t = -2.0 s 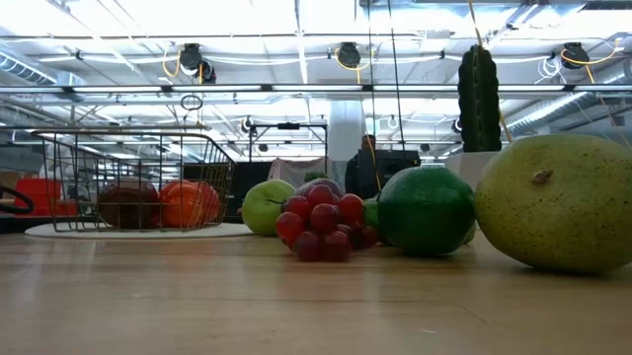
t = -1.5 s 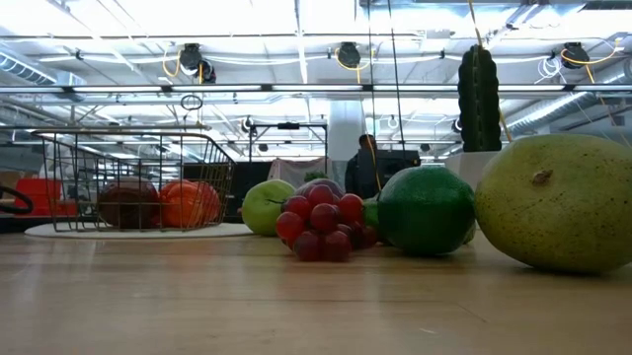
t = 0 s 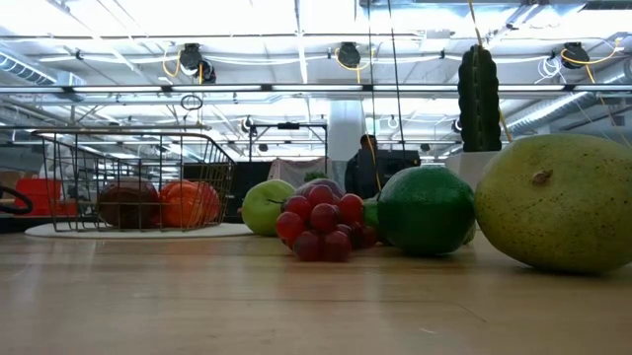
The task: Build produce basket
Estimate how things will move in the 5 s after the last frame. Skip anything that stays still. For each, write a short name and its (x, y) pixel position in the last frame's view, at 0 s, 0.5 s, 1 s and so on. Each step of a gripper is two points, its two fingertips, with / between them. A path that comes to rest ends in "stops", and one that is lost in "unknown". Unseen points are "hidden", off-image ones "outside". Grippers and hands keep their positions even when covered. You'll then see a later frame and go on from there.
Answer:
yellow mango: hidden hidden hidden hidden hidden (228, 1) (194, 77) (175, 126) (169, 165) (166, 209) (166, 209)
dark red pear: (128, 204) (128, 204) (128, 204) (128, 204) (128, 204) (128, 204) (128, 204) (128, 204) (122, 204) (111, 205) (111, 205)
robot's left gripper: outside outside outside outside outside (228, 20)/outside (161, 102)/(174, 97) (152, 141)/(165, 141) (144, 138)/(168, 136) (147, 96)/(171, 84) (159, 55)/(173, 34)

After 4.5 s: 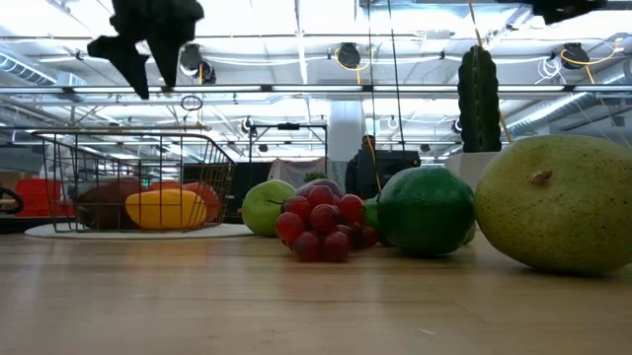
green pear: (560, 204) (560, 204) (560, 204) (560, 204) (560, 204) (560, 204) (560, 204) (560, 204) (556, 204) (523, 141) (472, 35)
dark green avocado: (426, 211) (426, 211) (426, 211) (426, 211) (426, 211) (426, 211) (426, 211) (426, 211) (424, 211) (415, 211) (402, 212)
robot's left gripper: (147, 96)/(171, 84) (159, 55)/(173, 34) (155, 17)/outside outside outside outside (210, 6)/outside (225, 15)/outside (239, 19)/outside (240, 19)/outside outside
robot's right gripper: outside outside outside/(624, 64) outside/(564, 123) outside/(549, 195) outside/(581, 233) outside/(599, 241) (629, 235)/(589, 232) (617, 250)/(590, 247) (606, 246)/(604, 246) (534, 69)/(533, 70)

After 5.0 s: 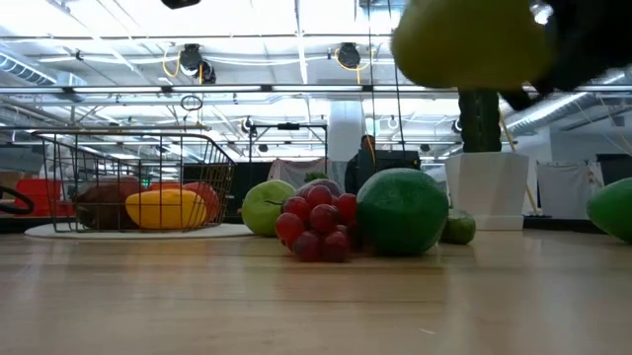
green pear: (472, 35) (460, 33) (448, 31) (425, 32) (405, 42) (398, 50) (395, 51) (392, 57) (391, 61) (385, 50) (362, 2)
robot's left gripper: outside outside outside outside outside (442, 34)/outside (446, 31)/(461, 8) (432, 57)/(446, 38) (435, 52)/(448, 35) (424, 33)/(439, 9) outside
robot's right gripper: (534, 69)/(533, 70) outside outside outside outside outside outside outside outside outside outside

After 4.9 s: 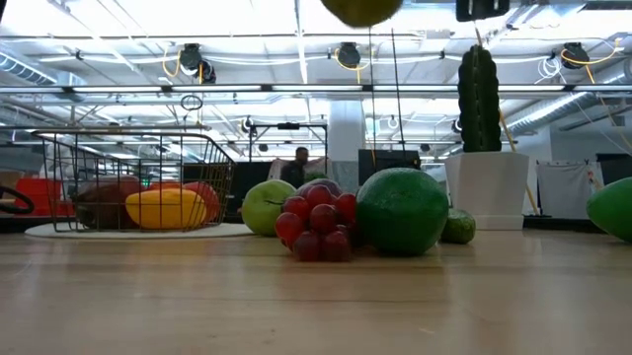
green pear: (362, 2) hidden hidden hidden hidden hidden hidden hidden hidden (179, 13) (177, 78)
robot's left gripper: outside outside outside outside outside outside outside outside outside outside (189, 104)/(207, 98)

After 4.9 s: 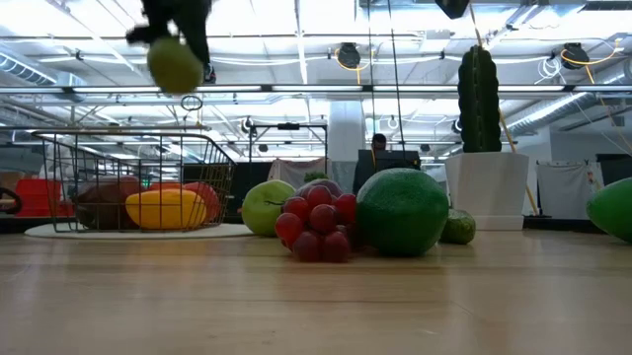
green pear: (175, 66) (188, 127) (194, 168) (195, 179) stops
robot's left gripper: (192, 83)/(209, 76) (200, 147)/(220, 140) (198, 151)/(228, 138) (202, 70)/(225, 47) (198, 22)/outside (207, 30)/(223, 6) (209, 36)/(228, 14) (213, 34)/(231, 11) (215, 32)/(233, 8) (220, 27)/(238, 3) (224, 26)/(241, 2)
robot's right gripper: outside outside outside outside (377, 5)/(377, 6) (335, 72)/(336, 89) (297, 131)/(298, 144) (279, 164)/(282, 175) (273, 183)/(277, 191) (280, 197)/(283, 201) (290, 214)/(293, 214)

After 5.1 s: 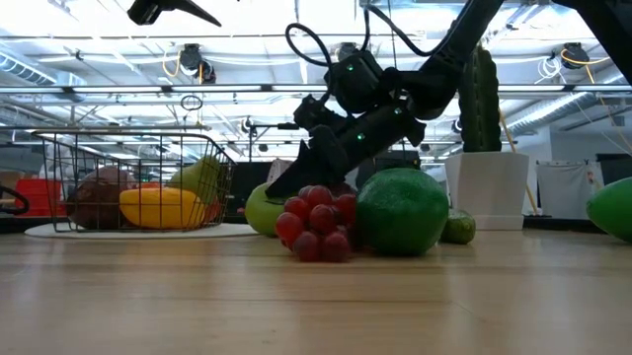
green apple: (274, 209) (282, 208) (304, 129) (326, 50) (336, 1) (334, 1) (333, 2) (320, 13) (294, 6) hidden hidden
robot's left gripper: (224, 26)/(241, 2) (224, 25)/(241, 1) (225, 25)/(241, 2) (238, 14)/outside (280, 11)/outside (316, 30)/outside (322, 16)/(324, 9) (319, 20)/(320, 18) outside outside outside
robot's right gripper: (291, 215)/(294, 216) (290, 199)/(294, 201) (300, 121)/(301, 130) (332, 6)/(330, 20) outside outside outside outside outside outside outside

